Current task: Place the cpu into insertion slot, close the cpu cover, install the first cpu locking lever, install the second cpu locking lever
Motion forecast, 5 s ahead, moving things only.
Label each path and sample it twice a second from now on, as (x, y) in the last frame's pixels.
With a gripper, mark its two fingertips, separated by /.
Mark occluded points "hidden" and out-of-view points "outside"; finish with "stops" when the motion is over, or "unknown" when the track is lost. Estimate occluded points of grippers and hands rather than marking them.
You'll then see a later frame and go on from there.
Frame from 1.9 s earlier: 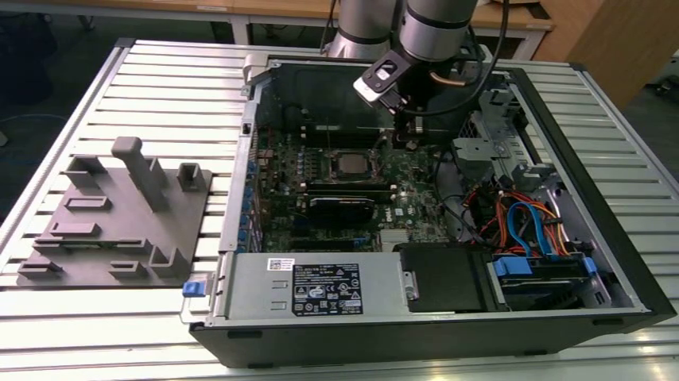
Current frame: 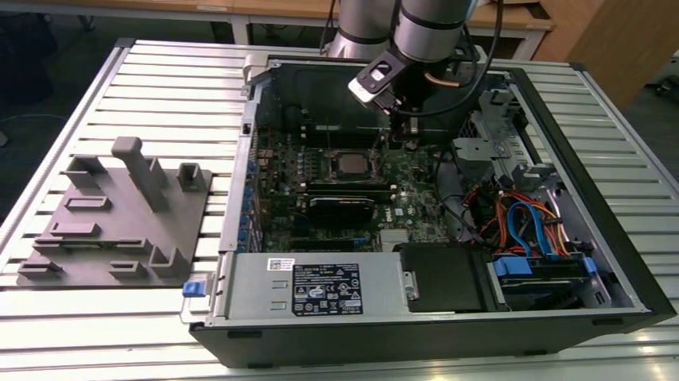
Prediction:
metal CPU socket cover: (379, 149) (379, 149) (379, 149) (378, 149) (378, 149) (376, 149) (374, 149) (373, 149) (364, 155) (353, 162) (353, 162)

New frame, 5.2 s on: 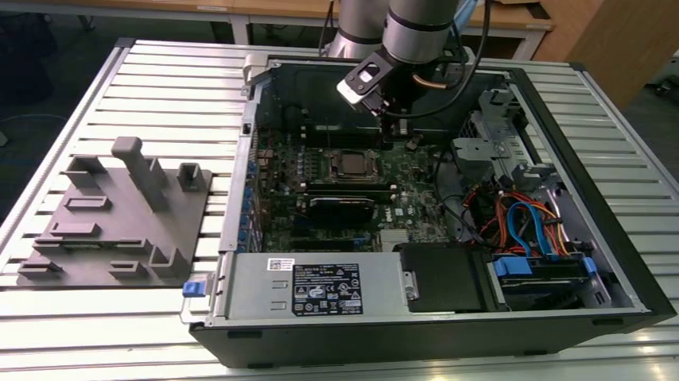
gripper: (383, 156)/(383, 156) (377, 158)/(377, 158) (368, 160)/(368, 160) (359, 161)/(359, 161) (354, 163)/(354, 163) (348, 165)/(348, 165) (345, 166)/(345, 166) (342, 167)/(342, 167) (340, 169)/(340, 169) stops

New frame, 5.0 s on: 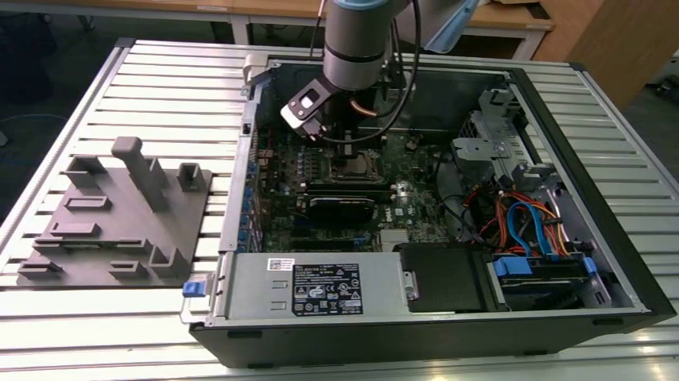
gripper: (339, 172)/(339, 172) (338, 170)/(338, 170) (339, 169)/(339, 169) (343, 170)/(343, 169) (349, 170)/(349, 169) (352, 170)/(352, 169) stops

